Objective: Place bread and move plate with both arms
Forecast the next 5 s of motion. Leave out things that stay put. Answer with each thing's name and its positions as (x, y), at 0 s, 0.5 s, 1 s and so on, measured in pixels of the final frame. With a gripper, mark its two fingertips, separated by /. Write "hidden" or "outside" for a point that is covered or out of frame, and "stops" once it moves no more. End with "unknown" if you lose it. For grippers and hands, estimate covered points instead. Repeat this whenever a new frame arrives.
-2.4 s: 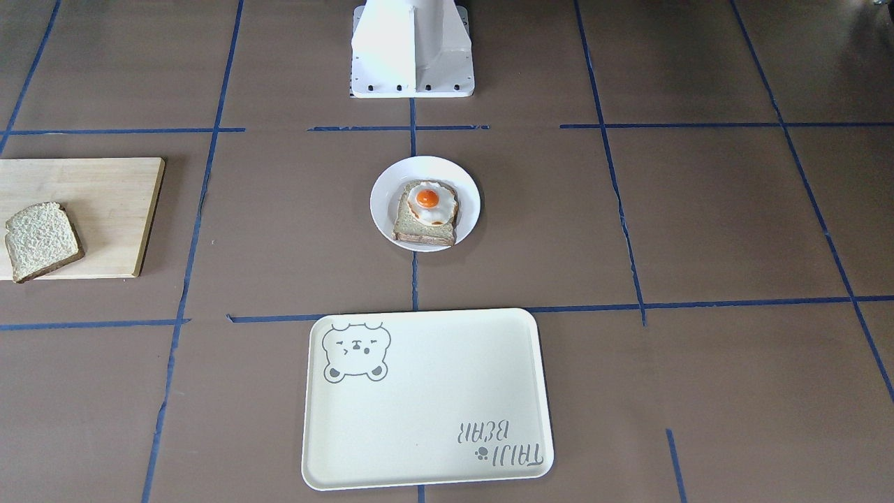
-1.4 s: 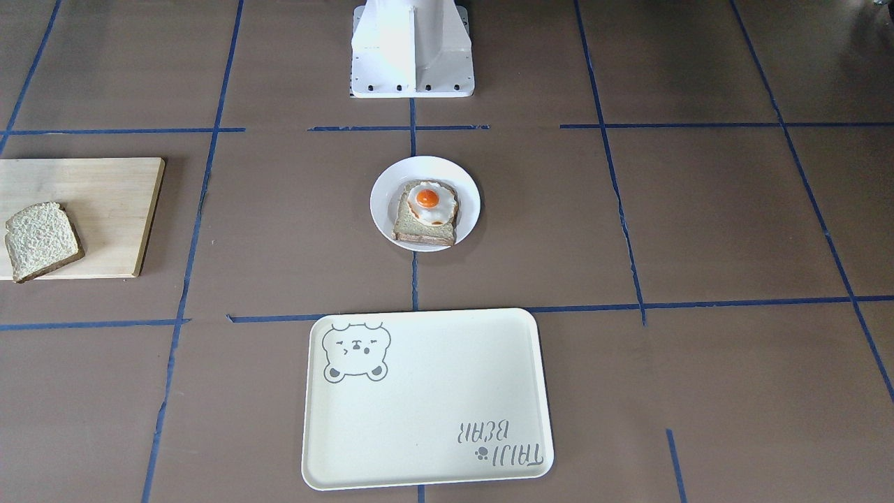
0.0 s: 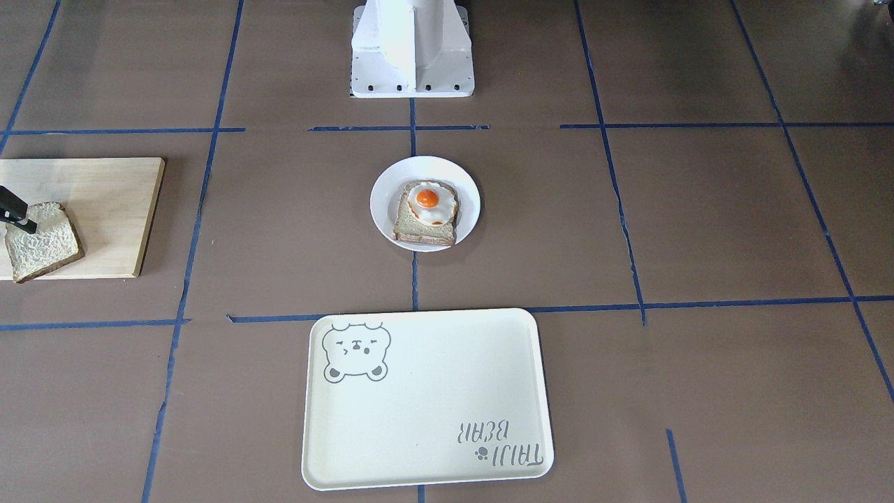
plain bread slice: (42, 242) (42, 242) (44, 242) (45, 242) (45, 242) (44, 242) (46, 241) (60, 237) (96, 234) (142, 229) (251, 218)
robot's right gripper: (37, 231)/(3, 239) (35, 233)/(8, 240) (28, 235)/(18, 238) (28, 236)/(18, 238) (27, 236)/(18, 238) (27, 236)/(18, 238) (26, 236)/(23, 237) (35, 230)/(32, 231) (47, 219)/(46, 219) (112, 211)/(111, 212) (254, 200)/(253, 201)

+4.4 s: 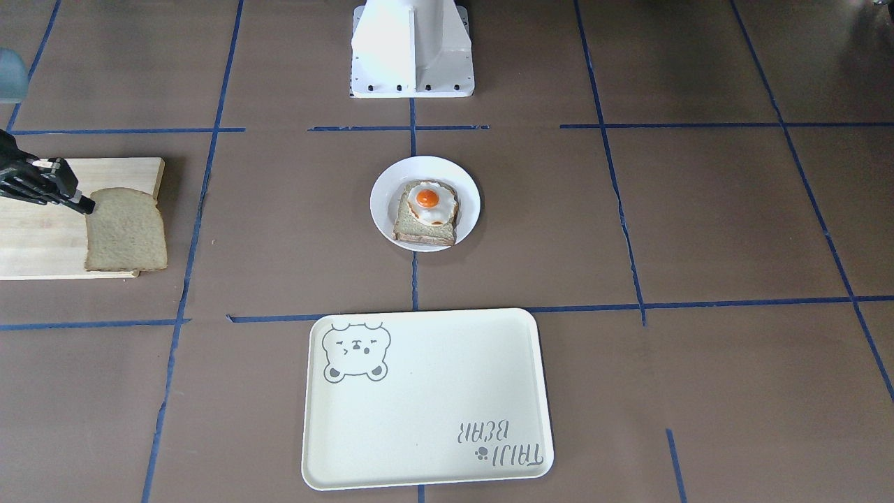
plain bread slice: (126, 231) (234, 219) (343, 208) (426, 199) stops
robot's right gripper: (94, 211)/(93, 211) (232, 203)/(231, 204) (365, 184)/(364, 184) (410, 175)/(409, 176) (414, 170)/(413, 170) (409, 170)/(408, 170) (404, 175)/(403, 175) (384, 196)/(359, 196) (306, 220)/(256, 221) (133, 224)/(70, 235) outside

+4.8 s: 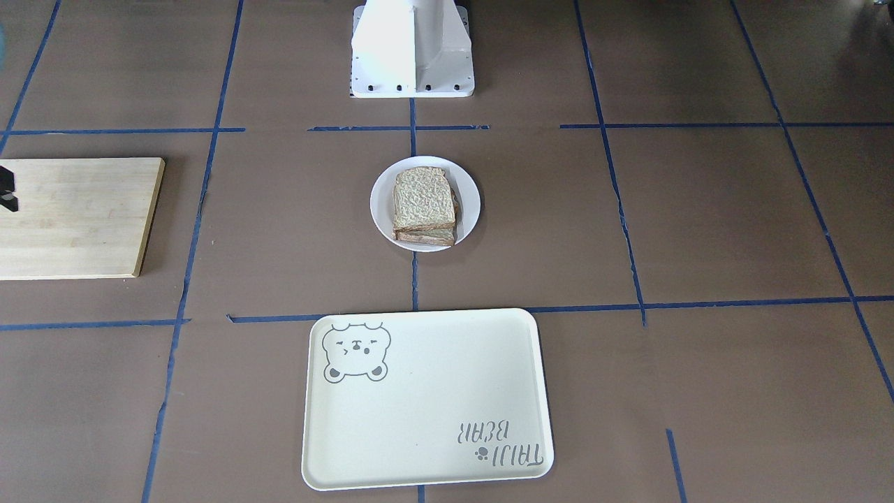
robot's left gripper: outside outside outside/(844, 186) (756, 198)/(715, 178) (659, 191)/(628, 171) (559, 186)/(536, 166) (487, 178)/(465, 159) (482, 186)/(460, 170) (479, 190)/(457, 175) (470, 193)/(452, 183) (465, 196)/(452, 188)
robot's right gripper: (12, 207)/outside outside outside stops

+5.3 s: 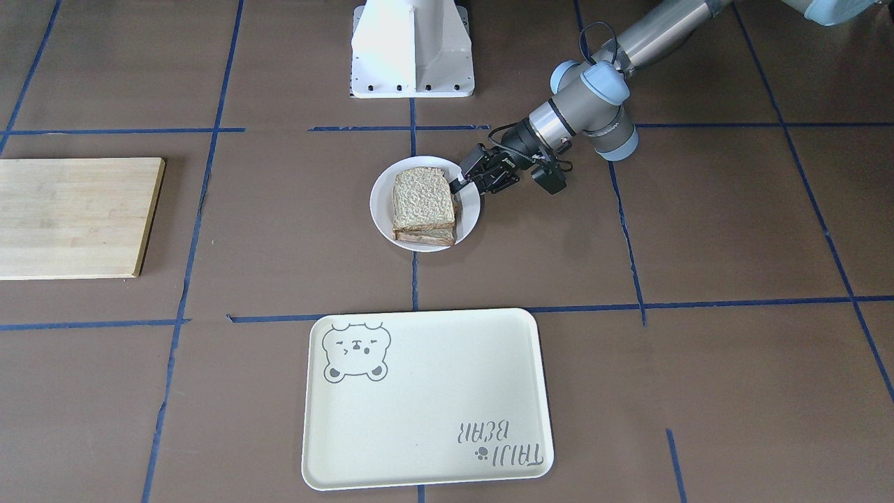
plain bread slice: (423, 200) (416, 194) (409, 189) (411, 219) (424, 284) (427, 331) (424, 366) (421, 400) (423, 406) stops
white round plate: (425, 204) (418, 199) (411, 194) (413, 223) (424, 285) (429, 330) (429, 362) (429, 394) (431, 400) stops
bread slice with fried egg: (426, 214) (420, 209) (414, 205) (418, 235) (434, 299) (439, 344) (438, 376) (436, 408) (437, 414) stops
robot's left gripper: (464, 198)/(451, 190) (456, 195)/(455, 194) (451, 186)/(450, 185) (445, 193)/(445, 192) (460, 247)/(459, 247) (461, 329)/(460, 329) (448, 362)/(447, 363) (455, 364)/(454, 364) (475, 366)/(462, 372) (529, 356)/(509, 368) (607, 320)/(572, 324)

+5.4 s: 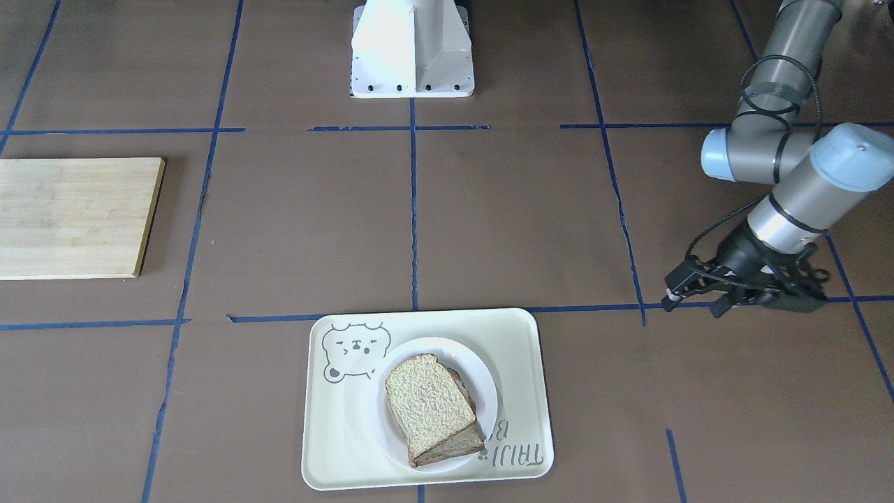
robot's left gripper: (711, 313)/(666, 307) (866, 304)/(808, 290) outside outside outside stops

